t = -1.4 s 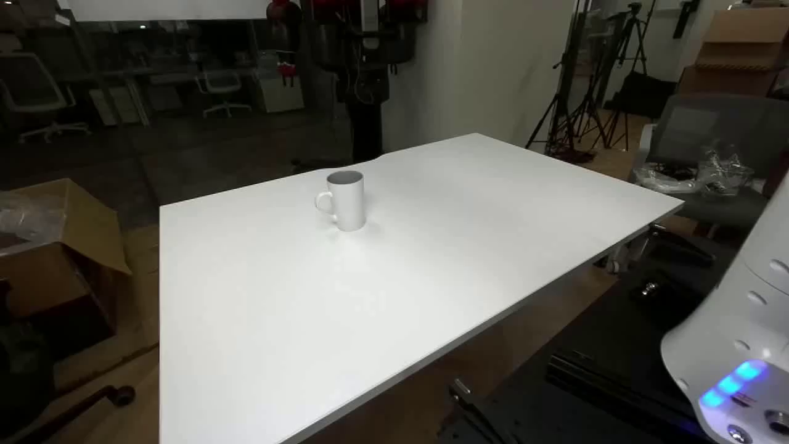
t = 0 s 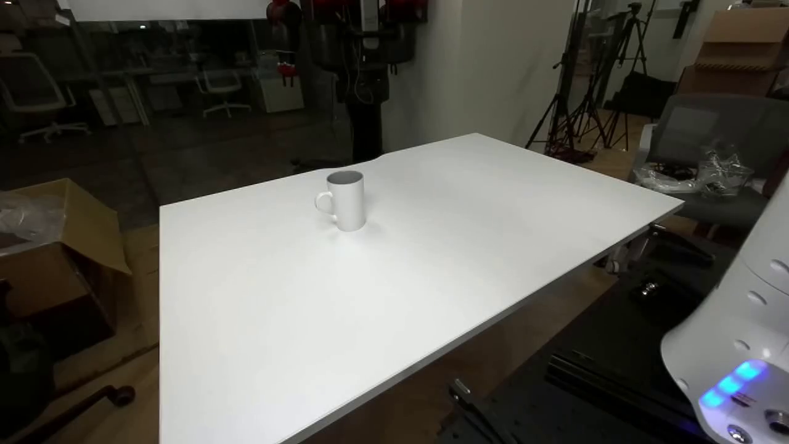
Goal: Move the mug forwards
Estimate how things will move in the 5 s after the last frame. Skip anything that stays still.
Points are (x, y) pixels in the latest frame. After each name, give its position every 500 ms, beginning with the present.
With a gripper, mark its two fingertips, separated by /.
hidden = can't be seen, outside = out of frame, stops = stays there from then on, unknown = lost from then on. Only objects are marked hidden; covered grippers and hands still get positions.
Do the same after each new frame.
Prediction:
gripper: outside (430, 9)/(412, 17) (420, 20)/(403, 28) (400, 70)/(382, 78) (388, 87)/(371, 95) (378, 126)/(361, 137) (376, 139)/(362, 151) (370, 162)/(356, 176) (370, 163)/(357, 177) (364, 166)/(353, 179) (354, 175)/(349, 181)

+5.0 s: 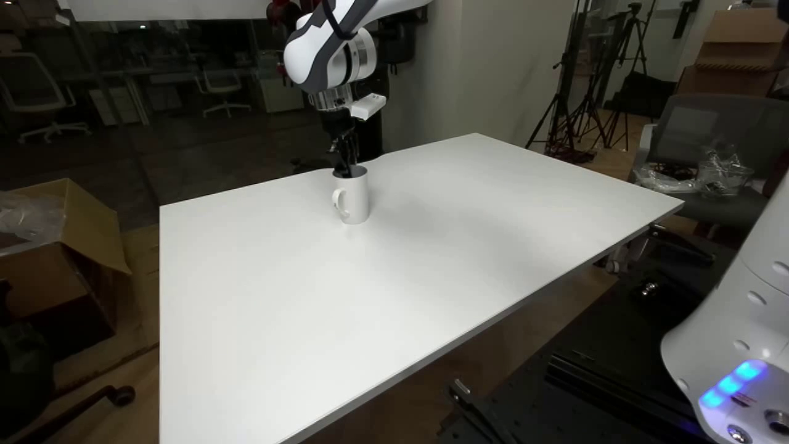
white mug: (351, 195) (347, 195) (342, 195) (338, 195) (343, 199) (363, 207) (398, 212) (445, 226) (498, 244) stops
gripper: (354, 175)/(349, 181) (346, 178)/(344, 179) (346, 178)/(344, 179) (346, 178)/(344, 179) (349, 181)/(347, 182) (370, 189)/(368, 191) (410, 191)/(407, 193) (461, 207)/(458, 209) (523, 228)/(513, 233) (536, 218)/(512, 229) (522, 183)/(500, 198)

